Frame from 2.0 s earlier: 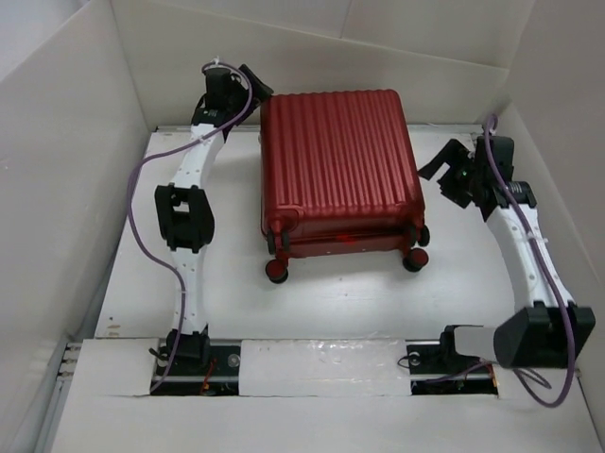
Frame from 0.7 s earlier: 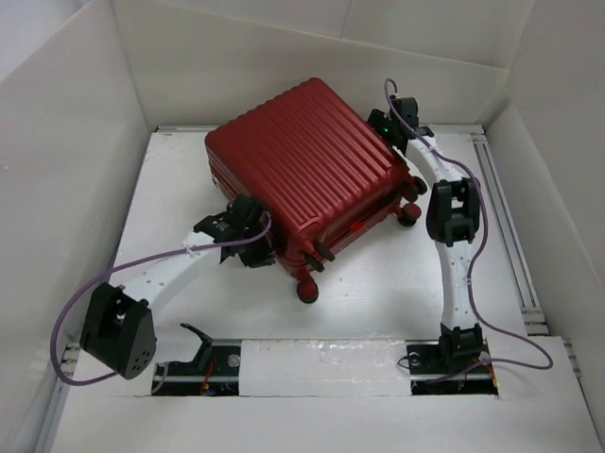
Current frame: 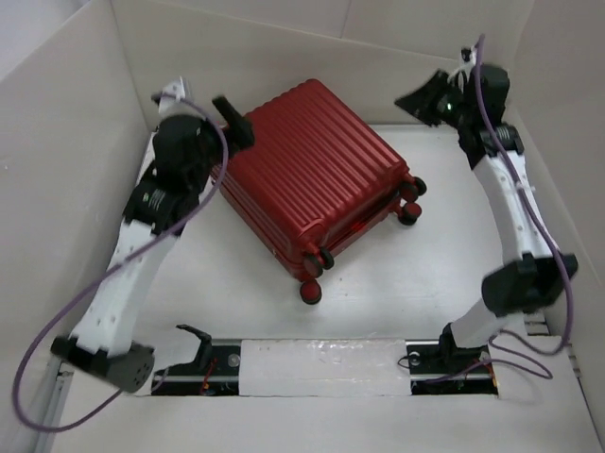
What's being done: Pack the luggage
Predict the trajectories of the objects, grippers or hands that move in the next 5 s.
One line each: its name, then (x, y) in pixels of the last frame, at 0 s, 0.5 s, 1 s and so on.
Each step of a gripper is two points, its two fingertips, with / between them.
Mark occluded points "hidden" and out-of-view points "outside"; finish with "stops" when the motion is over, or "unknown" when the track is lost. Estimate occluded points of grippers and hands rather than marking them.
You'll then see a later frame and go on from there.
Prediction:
robot's left gripper: (215, 138)/(250, 122) (201, 115)/(205, 109) (241, 137)/(245, 132) (234, 205)/(239, 201) (215, 197)/(246, 183) (184, 126)/(211, 104) (225, 166)/(240, 145) (202, 172)/(220, 149) (224, 187)/(232, 183) (247, 263)/(254, 254) (266, 254)/(271, 242)
robot's right gripper: (396, 102)/(399, 104) (389, 238)/(389, 238) (364, 225)/(364, 225) (379, 185)/(379, 185) (354, 108)/(373, 122) (415, 156)/(425, 162) (394, 206)/(394, 207) (384, 172)/(394, 180) (391, 218)/(391, 218) (377, 253)/(381, 253) (366, 248)/(373, 245)

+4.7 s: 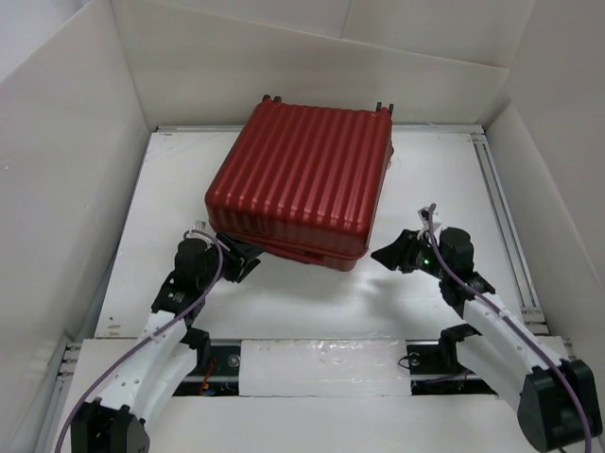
red ribbed suitcase: (302, 184) (302, 183) (303, 177) (304, 176) (324, 175) (313, 169) (313, 175) (313, 176) (313, 176) (314, 187) (310, 193)
robot's left gripper: (258, 259)/(264, 248) (268, 255)/(274, 243) (269, 248)/(274, 238) (277, 241)/(278, 238) (307, 250)/(308, 248) (292, 249)/(293, 248) (250, 240)/(274, 229) (214, 146)/(232, 123) (208, 154)/(218, 138) (231, 199)/(238, 184) (210, 212)/(224, 193)
robot's right gripper: (371, 253)/(379, 253) (363, 246)/(370, 244) (359, 245)/(361, 244) (354, 250)/(354, 250) (341, 271)/(341, 271) (287, 257)/(287, 257) (307, 270)/(315, 273) (324, 303)/(327, 303) (393, 224)/(393, 224) (388, 211)/(388, 211) (404, 185)/(426, 191)

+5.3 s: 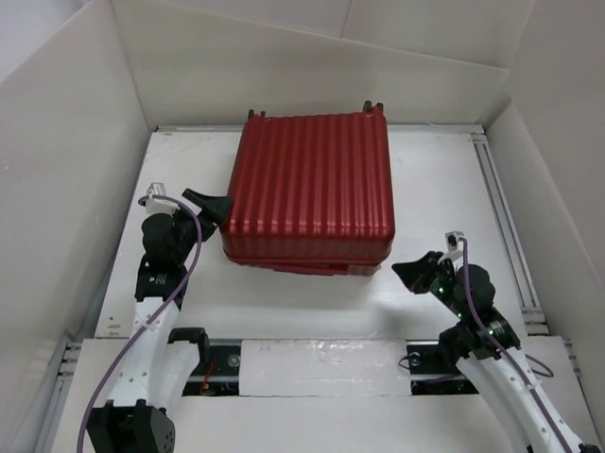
red ribbed suitcase: (310, 193) (310, 193) (310, 193) (314, 190) (320, 186) (335, 185) (342, 185) (342, 185) (342, 184) (339, 180) (338, 178)
robot's left gripper: (212, 215)/(229, 197) (209, 225)/(223, 206) (211, 223)/(224, 207) (225, 221)/(230, 214) (238, 206)/(241, 200) (256, 227)/(260, 223) (235, 233)/(245, 226) (251, 260)/(261, 253) (254, 257)/(264, 251) (253, 253)/(262, 248) (253, 260)/(267, 252)
robot's right gripper: (392, 263)/(394, 263) (365, 278)/(376, 276) (369, 263)/(382, 261) (375, 260)/(375, 260) (354, 256)/(354, 256) (270, 311)/(270, 311) (349, 285)/(357, 285) (385, 259)/(397, 262) (393, 235)/(405, 239) (399, 226)/(399, 226) (383, 208)/(383, 208)

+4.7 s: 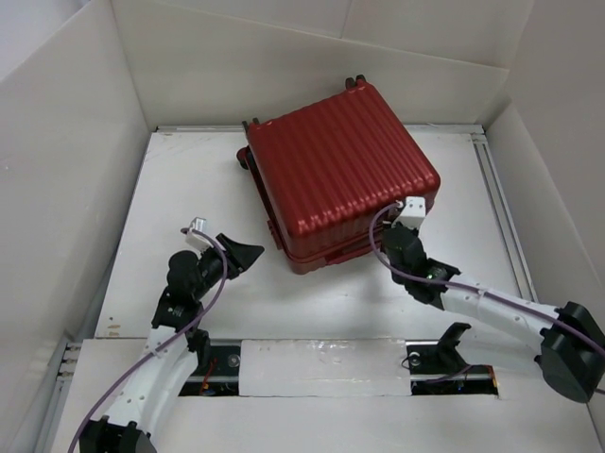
red ribbed suitcase: (338, 178) (338, 178) (338, 178) (338, 178) (338, 178) (338, 177) (337, 176) (329, 176) stops
robot's left gripper: (252, 252)/(261, 247) (255, 255)/(268, 248) (261, 246)/(272, 235) (262, 239)/(272, 229) (263, 237)/(272, 228) (263, 235)/(272, 227) (263, 234)/(271, 226) (260, 230)/(268, 223) (245, 225)/(254, 217) (251, 234)/(259, 226) (251, 234)/(260, 226)
robot's right gripper: (391, 225)/(391, 225) (386, 224)/(386, 224) (408, 219)/(424, 225) (411, 224)/(420, 226) (395, 231)/(403, 232) (396, 223)/(405, 224) (404, 221)/(405, 221) (395, 222)/(395, 222) (339, 229)/(339, 229) (366, 238)/(375, 238) (375, 233)/(387, 233)

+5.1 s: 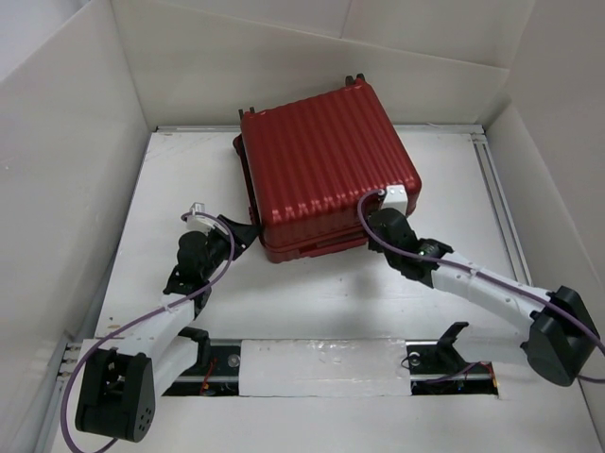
robot's left gripper: (251, 234)/(260, 226) (254, 233)/(263, 227) (258, 234)/(265, 228) (261, 234)/(267, 230) (261, 238)/(268, 233) (261, 239)/(268, 234) (262, 239)/(268, 234) (262, 238)/(268, 234) (264, 236)/(268, 233) (271, 244)/(275, 242) (254, 231)/(270, 225)
robot's right gripper: (374, 230)/(386, 229) (379, 223)/(380, 223) (332, 236)/(332, 236) (310, 268)/(310, 268) (384, 235)/(398, 238) (377, 225)/(389, 224) (372, 222)/(381, 220) (377, 222)/(377, 222) (340, 238)/(340, 238) (274, 257)/(274, 257) (294, 276)/(294, 276)

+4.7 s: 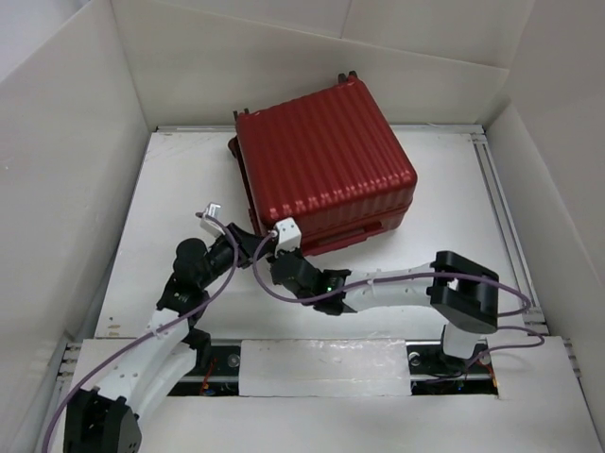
red ribbed suitcase: (322, 173) (334, 188) (343, 197) (344, 197) (332, 190) (298, 176) (306, 188) (318, 157) stops
robot's left gripper: (273, 241)/(276, 239) (239, 204)/(259, 190) (206, 185)/(218, 158) (243, 180)/(246, 156) (237, 173)/(233, 159) (210, 208)/(210, 198) (211, 221)/(212, 212) (243, 237)/(244, 236) (239, 233)/(248, 230) (234, 230)/(246, 217) (240, 219)/(249, 204)
robot's right gripper: (269, 258)/(269, 258) (303, 286)/(303, 286) (342, 299)/(342, 299) (344, 299)/(344, 299) (356, 283)/(356, 283) (380, 231)/(380, 231) (321, 262)/(321, 262) (339, 205)/(339, 205) (320, 253)/(320, 253) (355, 223)/(369, 218) (345, 220)/(358, 214)

